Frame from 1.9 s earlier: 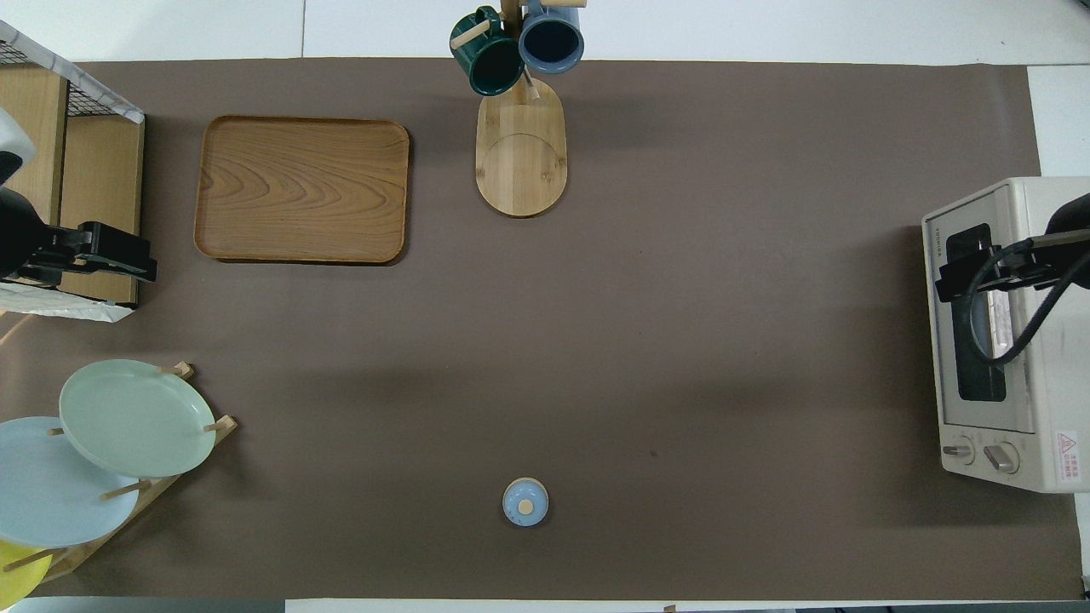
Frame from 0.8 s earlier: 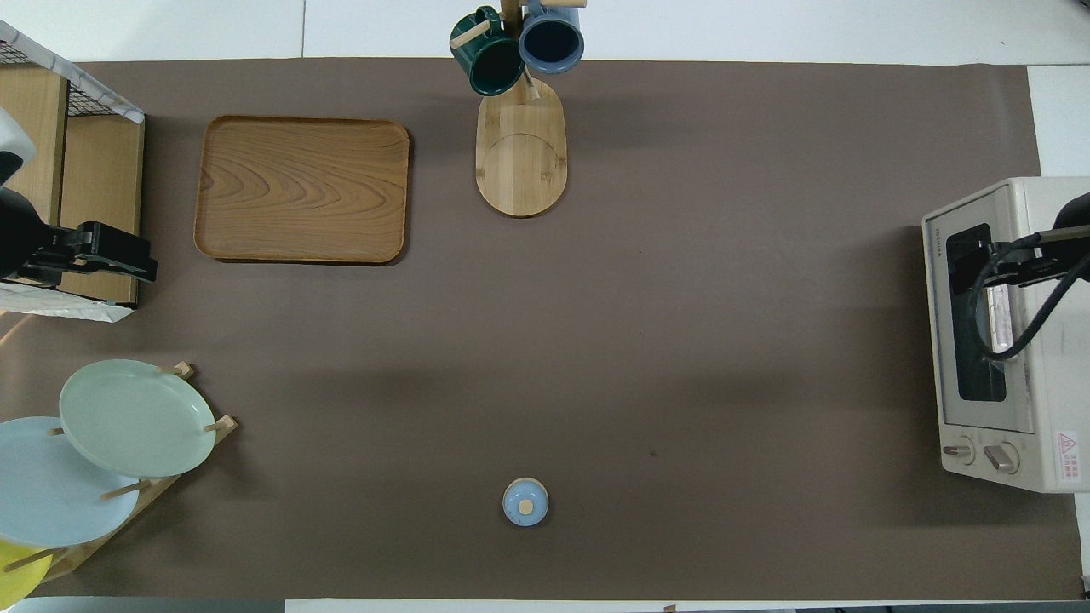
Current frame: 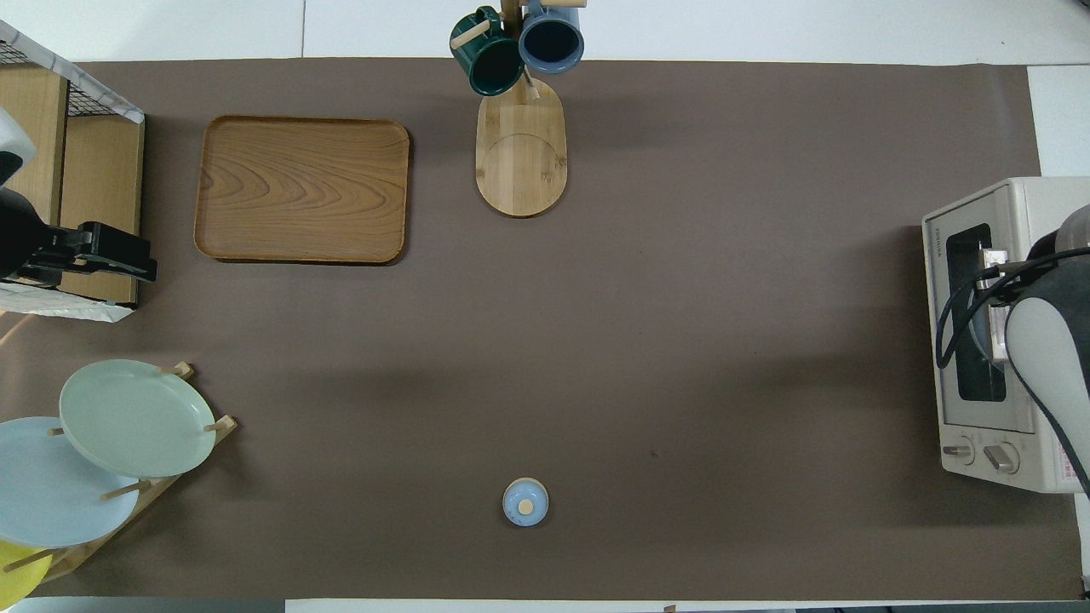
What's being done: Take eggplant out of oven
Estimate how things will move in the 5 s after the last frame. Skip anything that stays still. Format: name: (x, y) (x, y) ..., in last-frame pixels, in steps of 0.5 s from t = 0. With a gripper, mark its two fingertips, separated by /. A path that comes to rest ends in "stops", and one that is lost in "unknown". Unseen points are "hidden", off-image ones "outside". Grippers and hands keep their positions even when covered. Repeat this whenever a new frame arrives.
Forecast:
toaster oven door: (978, 312) (975, 312) (935, 315) (901, 318) (886, 320) stops
robot's right gripper: (999, 297)/(999, 297) (1010, 312)/(1009, 312) (962, 311)/(962, 311) (844, 310)/(844, 310) (819, 314)/(818, 314) (808, 306)/(807, 306) (881, 305)/(841, 313) (905, 321)/(875, 327) (910, 324)/(877, 332) (901, 329)/(891, 332) (869, 315)/(868, 316)

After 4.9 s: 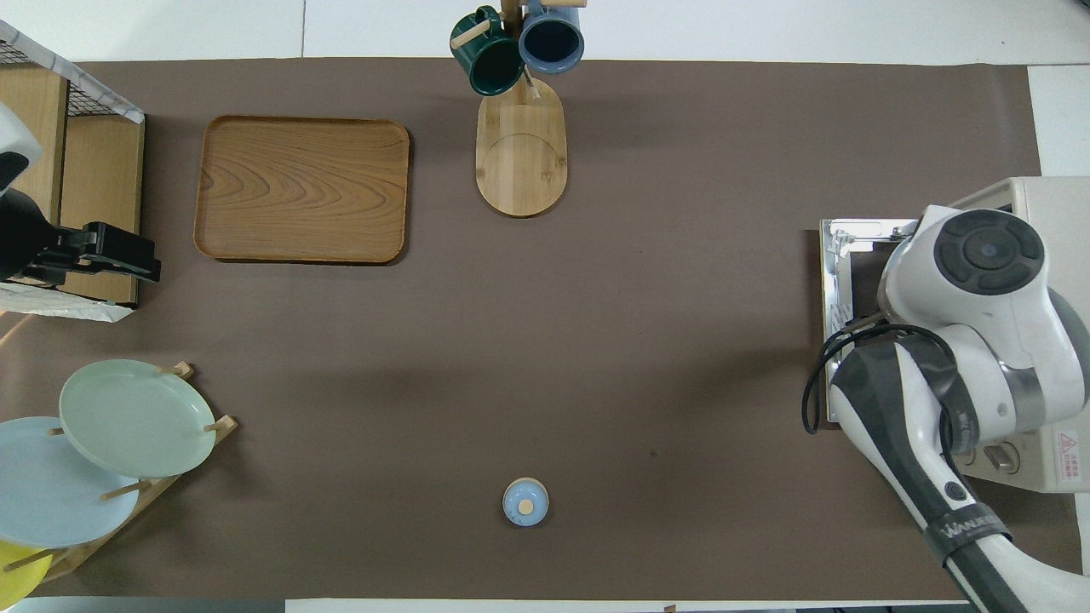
toaster oven door: (884, 320) (884, 320) (884, 320) (884, 320) (884, 320) (884, 320) (884, 320) (884, 320) (884, 320) (898, 318) (961, 313)
light blue plate: hidden hidden (666, 318) (600, 327) (534, 337) (523, 339) stops
purple eggplant: hidden hidden (669, 318) (602, 328) (534, 339) (523, 341) stops
robot's left gripper: (149, 269)/(59, 273) (149, 268)/(59, 272) (149, 268)/(59, 272) (147, 267)/(57, 271) (142, 266)/(52, 271) (139, 261)/(49, 268) (218, 253)/(136, 283) (327, 249)/(273, 310) (424, 238)/(408, 306) (497, 273)/(492, 335) (507, 292)/(507, 352)
robot's right gripper: (892, 320)/(889, 321) (744, 313)/(742, 314) (559, 341)/(557, 341) (480, 337)/(479, 337) (468, 350)/(459, 352) (511, 324)/(496, 326) (714, 311)/(714, 311) (806, 321)/(805, 321) (815, 321)/(815, 321) (837, 310)/(836, 311) (958, 296)/(957, 297)

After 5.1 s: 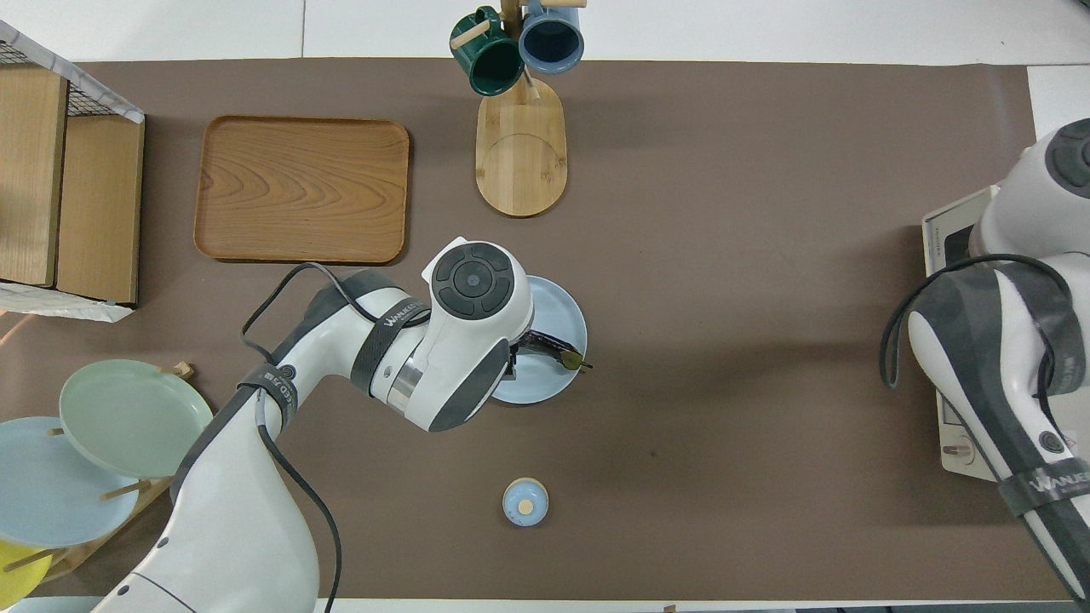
purple eggplant: (523, 341) (521, 338) (494, 302) (379, 253) (287, 229) (307, 203) stops
robot's left gripper: (507, 293)/(508, 353) (511, 311)/(512, 346) (483, 279)/(482, 303) (381, 227)/(364, 246) (292, 210)/(269, 218) (314, 184)/(291, 190) (318, 184)/(293, 188) (315, 173)/(255, 183) (223, 170)/(147, 186) (184, 235)/(97, 251) (176, 267)/(87, 283)
robot's right gripper: (978, 296)/(977, 296) (991, 309)/(989, 309) (1023, 308)/(968, 318) (1037, 295)/(949, 314) (1035, 277)/(945, 296) (1051, 276)/(960, 293) (1059, 274)/(968, 290) (1069, 275)/(978, 290) stops

